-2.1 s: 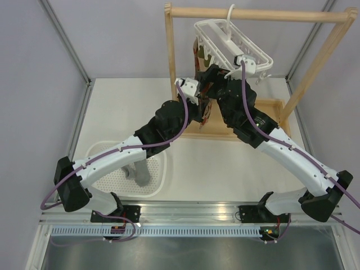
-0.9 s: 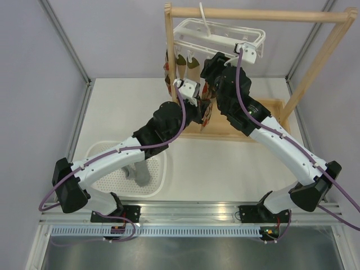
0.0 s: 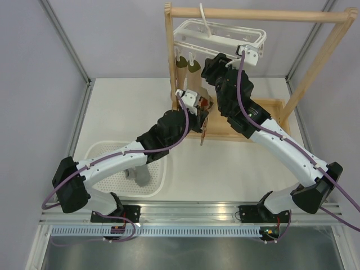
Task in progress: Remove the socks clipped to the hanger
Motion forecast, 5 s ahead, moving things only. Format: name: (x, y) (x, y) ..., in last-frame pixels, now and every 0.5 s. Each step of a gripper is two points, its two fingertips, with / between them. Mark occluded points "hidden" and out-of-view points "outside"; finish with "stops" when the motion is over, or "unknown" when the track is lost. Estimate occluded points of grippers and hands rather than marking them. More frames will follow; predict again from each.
white clip hanger: (218, 39) (215, 40) (212, 43) (209, 47) stops
tan and orange argyle sock: (205, 114) (203, 121) (184, 123) (147, 133) (140, 149) (146, 162) stops
beige striped sock with green cuff: (195, 84) (192, 84) (189, 83) (184, 81) (184, 82) (183, 81) (185, 81) stops
robot's left gripper: (208, 112)/(208, 112) (206, 116)/(206, 116) (188, 114)/(188, 114) (148, 130)/(148, 130) (140, 150)/(140, 150) (130, 156)/(148, 151) (133, 154)/(151, 149) (155, 138)/(174, 138) (182, 106)/(201, 109) (180, 99)/(200, 102) (180, 94)/(197, 96)
robot's right gripper: (208, 59)/(220, 63) (210, 64)/(222, 68) (211, 77)/(228, 81) (214, 105)/(230, 108) (218, 124)/(233, 128) (222, 129)/(236, 133) (223, 130)/(237, 135) (226, 132)/(240, 137) (230, 133)/(244, 138) stops

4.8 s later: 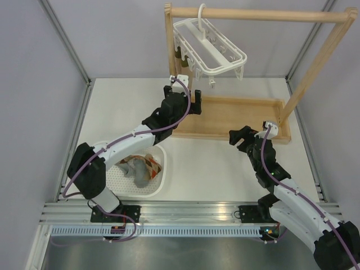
white clip hanger: (208, 47) (209, 47) (209, 47) (211, 45) (220, 41) (225, 39) stops
beige striped sock with green cuff: (187, 82) (188, 83) (189, 84) (193, 97) (204, 106) (207, 109) (201, 111) (198, 111) (197, 111) (196, 112) (194, 113)
beige striped sock with green cuff: (179, 78) (180, 78) (180, 78) (179, 78) (185, 88) (186, 95) stops
tan and orange argyle sock: (175, 71) (175, 71) (175, 71) (175, 73) (176, 80) (178, 89) (180, 92) stops
robot's left gripper: (180, 96)/(200, 99) (188, 91)/(193, 91) (191, 93)/(191, 93) (191, 103)/(191, 103) (211, 122)/(211, 122) (214, 130)/(214, 130) (202, 127)/(202, 127) (198, 128)/(198, 128) (197, 129)/(197, 129) (196, 129)/(196, 129) (194, 128)/(194, 128)
robot's right gripper: (231, 131)/(244, 136) (232, 131)/(245, 136) (232, 131)/(245, 136) (233, 132)/(246, 137) (236, 134)/(250, 139) (234, 130)/(247, 133) (224, 99)/(237, 97) (186, 89)/(203, 85) (184, 71)/(203, 70) (184, 65)/(204, 65) (189, 63)/(200, 63)

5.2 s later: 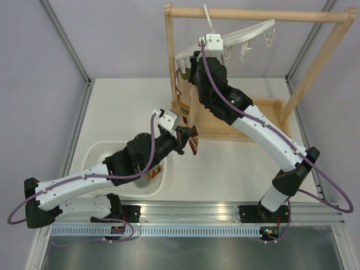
white clip hanger: (224, 40) (225, 39) (226, 38) (226, 38) (226, 39) (222, 41) (222, 41) (221, 43) stops
beige striped sock with green cuff: (193, 113) (191, 112) (190, 112) (184, 130) (184, 143) (183, 150) (173, 148) (148, 142) (138, 155) (131, 165) (135, 171)
beige striped sock with green cuff: (184, 96) (186, 97) (185, 97) (186, 96) (188, 93) (188, 88) (179, 76) (186, 85) (181, 79) stops
tan and orange argyle sock: (180, 92) (180, 92) (179, 92) (179, 92) (179, 88) (178, 78) (166, 75) (176, 75) stops
robot's left gripper: (194, 129)/(194, 129) (188, 134)/(188, 134) (186, 134)/(186, 134) (186, 136)/(186, 136) (185, 138)/(185, 138) (183, 141)/(183, 141) (170, 134)/(170, 134) (143, 136)/(143, 136) (130, 152)/(130, 152) (122, 156)/(122, 156) (116, 161)/(130, 152)
robot's right gripper: (195, 62)/(197, 62) (190, 62)/(202, 62) (191, 60)/(207, 60) (200, 56)/(203, 56) (202, 56)/(202, 56) (192, 61)/(210, 61) (197, 83)/(214, 82) (213, 102)/(229, 103) (218, 111)/(233, 113) (218, 114)/(232, 116) (218, 115)/(232, 117)

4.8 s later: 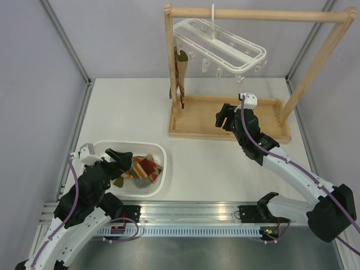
beige striped sock with green cuff: (182, 78) (185, 81) (183, 80) (183, 79) (184, 79) (183, 79) (184, 79) (183, 78) (182, 78) (180, 74) (188, 93)
tan and orange argyle sock: (174, 74) (177, 74) (177, 74) (176, 74) (176, 74) (176, 74) (176, 74) (176, 73) (175, 73) (171, 67) (176, 77)
robot's left gripper: (116, 161)/(130, 152) (117, 157)/(132, 149) (152, 127)/(170, 127) (188, 94)/(209, 99) (184, 79)/(206, 81) (178, 74)/(198, 75) (181, 75)/(200, 77) (182, 76)/(196, 77) (184, 77)/(184, 77) (186, 79)/(186, 79) (202, 92)/(202, 92)
robot's right gripper: (218, 114)/(232, 116) (220, 118)/(234, 120) (228, 121)/(242, 124) (241, 120)/(252, 125) (247, 125)/(256, 130) (246, 125)/(255, 129) (247, 126)/(255, 130) (247, 126)/(256, 130) (247, 126)/(256, 131) (247, 127)/(256, 132) (244, 122)/(253, 124)

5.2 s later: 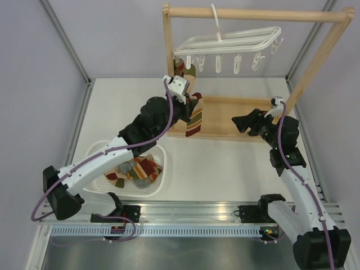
beige striped sock with green cuff: (193, 103) (188, 111) (185, 114) (184, 115) (184, 115) (183, 116) (184, 118) (185, 123) (175, 126) (153, 131) (131, 136)
tan and orange argyle sock: (179, 83) (184, 91) (171, 98) (176, 98) (174, 98) (175, 98) (172, 98) (175, 98) stops
robot's left gripper: (197, 100)/(197, 100) (193, 113)/(193, 113) (189, 116)/(189, 116) (188, 115)/(188, 115) (188, 115)/(188, 115) (188, 116)/(188, 116) (188, 116)/(188, 116) (188, 116)/(188, 116) (187, 116)/(187, 116) (170, 111)/(170, 111) (129, 130)/(129, 130)
robot's right gripper: (233, 118)/(243, 119) (204, 108)/(215, 106) (191, 87)/(203, 86) (182, 83)/(193, 82) (178, 72)/(190, 71) (176, 65)/(188, 64) (183, 64)/(184, 64) (182, 64)/(186, 64) (183, 74)/(197, 73) (213, 94)/(227, 96) (225, 112)/(238, 115)

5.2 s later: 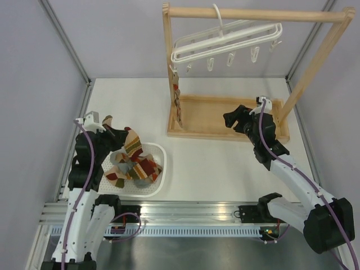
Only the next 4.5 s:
beige striped sock with green cuff: (124, 138) (128, 153) (132, 167) (130, 174) stops
robot's left gripper: (127, 132)/(127, 132) (133, 148)/(133, 148) (130, 158)/(142, 151) (126, 154)/(139, 146) (129, 116)/(141, 109) (165, 89)/(185, 92) (163, 91)/(182, 92) (172, 99)/(180, 99) (174, 105)/(174, 105) (178, 105)/(178, 105)
robot's right gripper: (225, 115)/(237, 118) (224, 120)/(236, 124) (226, 122)/(236, 126) (227, 123)/(237, 127) (229, 124)/(238, 128) (228, 130)/(237, 134) (227, 132)/(236, 136) (225, 134)/(232, 138) (226, 134)/(233, 137) (212, 123)/(220, 124)

